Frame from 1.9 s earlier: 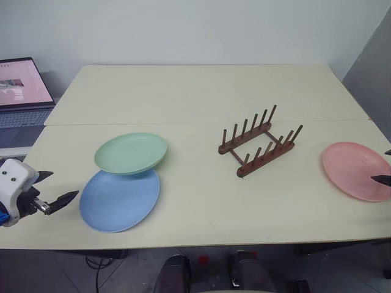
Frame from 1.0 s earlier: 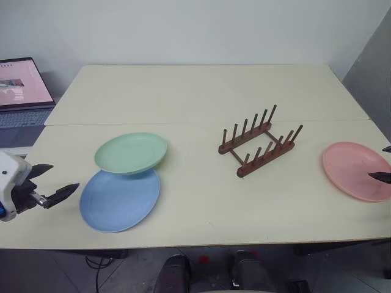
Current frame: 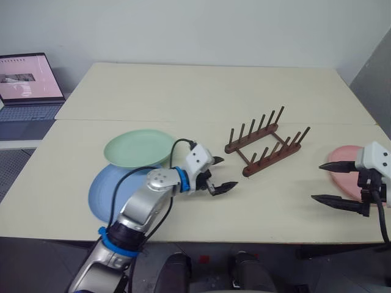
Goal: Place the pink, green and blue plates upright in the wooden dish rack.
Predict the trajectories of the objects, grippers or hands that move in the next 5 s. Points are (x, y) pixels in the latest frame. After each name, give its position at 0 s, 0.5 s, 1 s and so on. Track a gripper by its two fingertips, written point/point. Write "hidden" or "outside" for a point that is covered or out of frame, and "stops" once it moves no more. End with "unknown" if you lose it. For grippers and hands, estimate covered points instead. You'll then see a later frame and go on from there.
wooden dish rack: (265, 145) (266, 145) (267, 143) (274, 161) (282, 170) (283, 170) (286, 170) (283, 162) (281, 153) stops
left gripper: (225, 159)/(238, 182) (242, 159)/(257, 179) (249, 167)/(255, 172) (246, 177)/(249, 186) (242, 179)/(244, 193) (232, 174)/(233, 194) (242, 200)/(241, 206) (255, 179)/(256, 183) (250, 169)/(251, 172) (235, 168)/(236, 175) (218, 164)/(219, 198)
right gripper: (318, 167)/(310, 196) (314, 170)/(304, 198) (315, 171)/(304, 200) (333, 187)/(322, 217) (335, 191)/(323, 220) (330, 190)/(318, 219) (315, 203)/(313, 214) (299, 186)/(298, 189) (298, 176)/(297, 178) (309, 176)/(305, 185) (334, 177)/(322, 185)

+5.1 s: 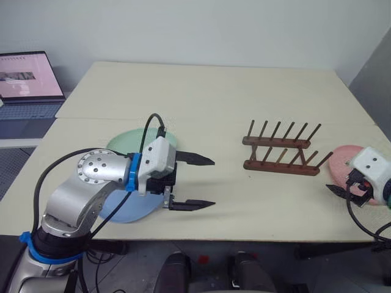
pink plate: (366, 175) (369, 169) (372, 161) (363, 121) (341, 105) (340, 109) (344, 100) (338, 112) (333, 124) (330, 135) (327, 134)
left gripper: (215, 164)/(216, 203) (222, 163)/(222, 203) (227, 161)/(227, 202) (227, 158)/(228, 198) (231, 156)/(230, 197) (237, 148)/(239, 189) (239, 143)/(242, 184) (240, 143)/(243, 184) (240, 143)/(243, 183) (240, 142)/(244, 183) (172, 101)/(193, 128)
right gripper: (340, 177)/(326, 185) (343, 169)/(333, 177) (349, 163)/(345, 167) (351, 125)/(350, 128) (344, 101)/(345, 105) (346, 101)/(347, 105) (354, 89)/(355, 93) (347, 100)/(349, 104) (345, 104)/(348, 110) (353, 97)/(358, 106) (351, 76)/(334, 96)

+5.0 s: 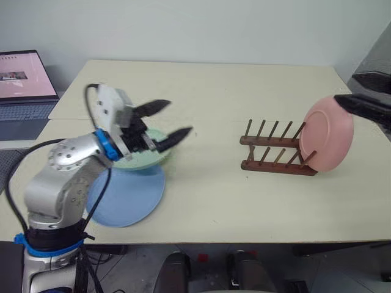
green plate: (136, 149) (138, 148) (136, 148) (136, 148) (137, 144) (165, 107) (205, 88) (210, 85) (214, 78) (262, 59) (286, 77)
left gripper: (172, 101)/(193, 128) (114, 117)/(103, 134) (112, 144)/(101, 153) (116, 150)/(111, 155) (113, 141)/(111, 145) (136, 104)/(134, 109) (175, 84)/(173, 89) (170, 79)/(160, 82) (161, 70)/(141, 71) (196, 103)/(197, 127) (215, 119)/(223, 153)
right gripper: (351, 76)/(334, 96) (270, 106)/(270, 145) (252, 112)/(257, 152) (246, 114)/(250, 154) (246, 112)/(250, 153) (238, 109)/(237, 150) (206, 105)/(206, 137) (209, 105)/(209, 124) (213, 106)/(213, 110) (257, 82)/(262, 81) (282, 86)/(288, 85)

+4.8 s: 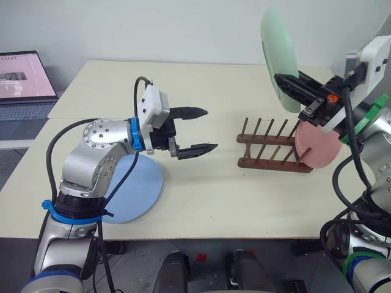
pink plate: (321, 132) (321, 131) (321, 132) (321, 132) (322, 133) (323, 134) (324, 134) (328, 135) (329, 136) (327, 134) (326, 133)
green plate: (280, 60) (295, 103) (296, 120) (292, 128) (292, 130) (293, 131) (295, 131) (298, 132) (300, 132) (297, 131) (297, 131)
blue plate: (123, 189) (121, 190) (121, 190) (121, 190) (122, 189) (123, 189) (128, 183) (147, 153) (171, 124) (196, 109) (201, 107)
left gripper: (208, 112)/(218, 145) (226, 129)/(229, 166) (232, 131)/(234, 168) (204, 120)/(213, 153) (116, 130)/(139, 144) (87, 165)/(96, 173) (107, 185)/(101, 192) (121, 152)/(118, 158) (141, 120)/(140, 126) (167, 106)/(166, 112) (172, 103)/(171, 109)
right gripper: (274, 76)/(282, 73) (293, 103)/(298, 104) (298, 109)/(302, 111) (295, 110)/(312, 98) (273, 111)/(280, 125) (253, 117)/(249, 154) (246, 120)/(244, 158) (243, 118)/(239, 156) (234, 116)/(229, 153) (214, 119)/(213, 147) (208, 130)/(209, 141)

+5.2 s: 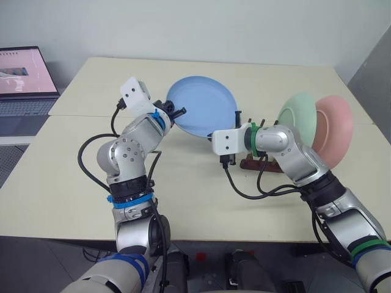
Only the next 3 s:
blue plate: (202, 107) (208, 93) (224, 48) (268, 85) (271, 106) (265, 106) (265, 121)
left gripper: (173, 103)/(172, 109) (158, 86)/(143, 92) (170, 107)/(186, 131) (198, 123)/(206, 154) (205, 131)/(210, 162) (208, 131)/(213, 164) (214, 129)/(219, 161)
right gripper: (207, 135)/(208, 139) (210, 123)/(210, 127) (222, 84)/(227, 83) (266, 90)/(271, 90) (268, 106)/(272, 106) (268, 105)/(271, 106) (268, 109)/(272, 110)

